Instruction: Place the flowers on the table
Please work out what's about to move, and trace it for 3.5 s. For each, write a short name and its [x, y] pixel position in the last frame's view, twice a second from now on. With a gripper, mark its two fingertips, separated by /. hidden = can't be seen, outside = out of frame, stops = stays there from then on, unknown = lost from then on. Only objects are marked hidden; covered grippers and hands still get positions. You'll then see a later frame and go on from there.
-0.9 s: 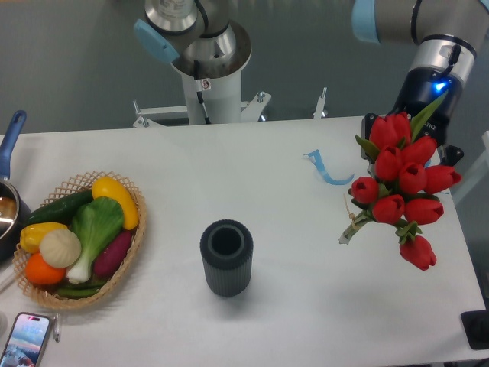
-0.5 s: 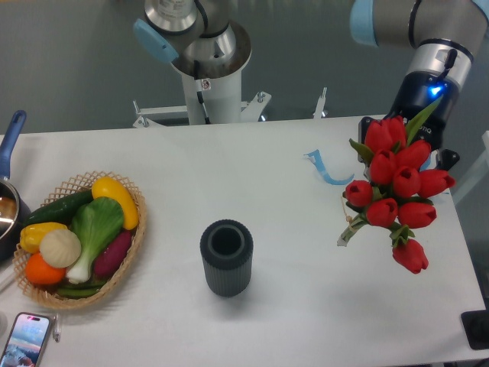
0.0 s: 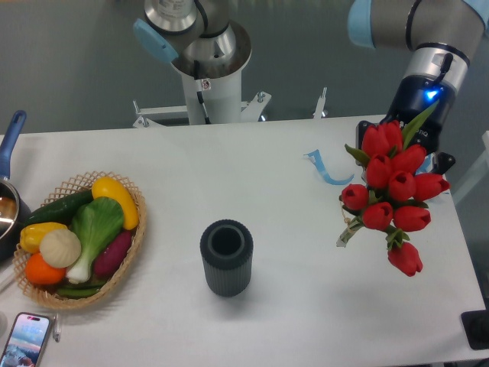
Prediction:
red tulip bouquet: [390, 194] [386, 200] [372, 211] [358, 222] [353, 238] [347, 263] [327, 274] [305, 271]
gripper: [391, 209]/[363, 197] [389, 214]/[362, 205] [386, 210]/[360, 204] [375, 212]/[353, 206] [376, 229]/[355, 221] [380, 250]/[360, 242] [367, 265]/[346, 255] [396, 265]/[351, 245]

